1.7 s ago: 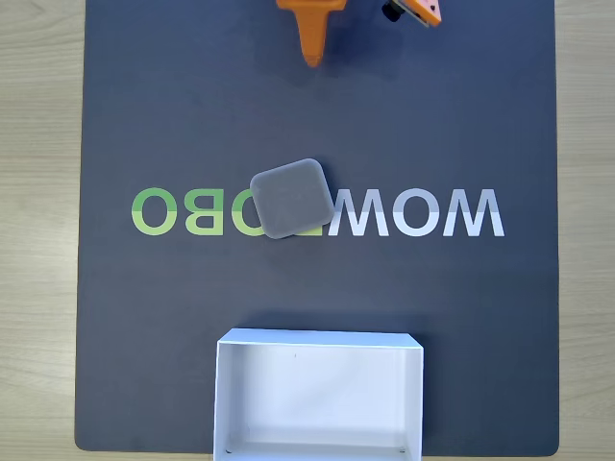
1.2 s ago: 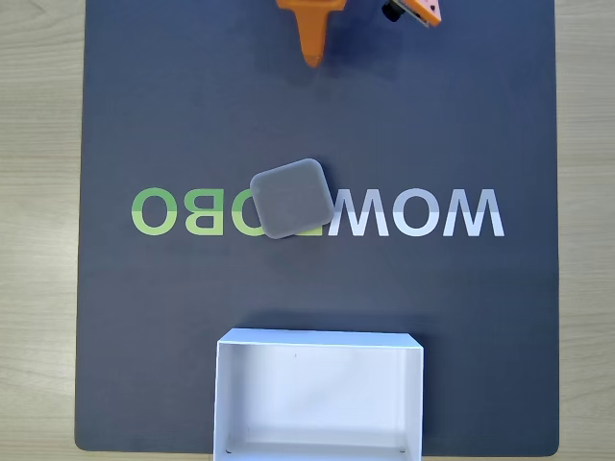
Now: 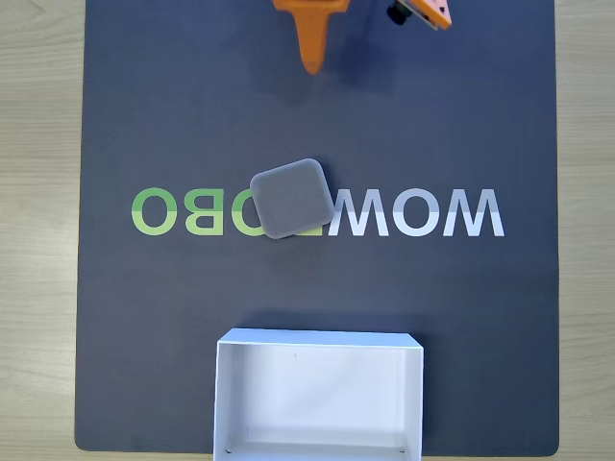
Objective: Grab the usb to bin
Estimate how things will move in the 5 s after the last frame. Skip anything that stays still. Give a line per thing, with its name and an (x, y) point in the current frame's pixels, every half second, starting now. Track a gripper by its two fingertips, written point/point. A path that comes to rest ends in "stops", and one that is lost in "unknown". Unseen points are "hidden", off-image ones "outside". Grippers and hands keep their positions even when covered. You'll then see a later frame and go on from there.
gray rounded square case: (292, 198) (292, 198) (292, 198) (292, 198) (292, 198) (292, 198) (292, 198) (291, 200) (285, 217) (257, 278) (256, 396)
gripper: (313, 69)/(313, 69) (311, 124)/(311, 124) (272, 149)/(271, 148) (279, 139)/(279, 139) (279, 140)/(261, 106) (288, 136)/(251, 66) (286, 163)/(252, 99) (285, 170)/(265, 131) (282, 189)/(261, 145) (255, 242)/(244, 193) (268, 366)/(265, 311)

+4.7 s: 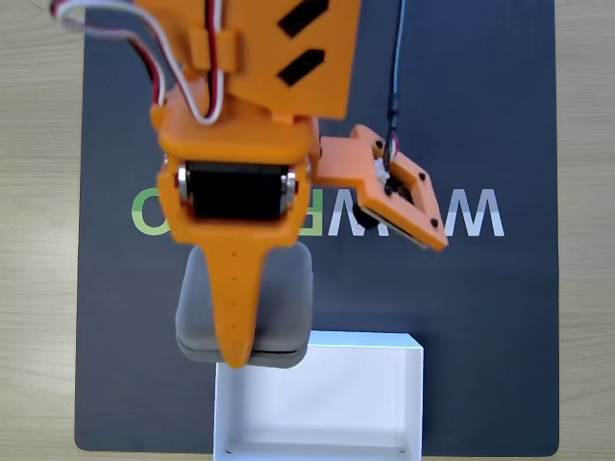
gray rounded square case: (245, 303) (275, 405) (308, 417) (317, 408) (320, 400) stops
gripper: (256, 275)/(250, 223) (301, 399)/(294, 345) (310, 398)/(302, 346) (319, 387)/(305, 310) (297, 409)/(295, 333) (278, 163)/(278, 158) (295, 90)/(295, 87) (298, 59)/(298, 56) stops

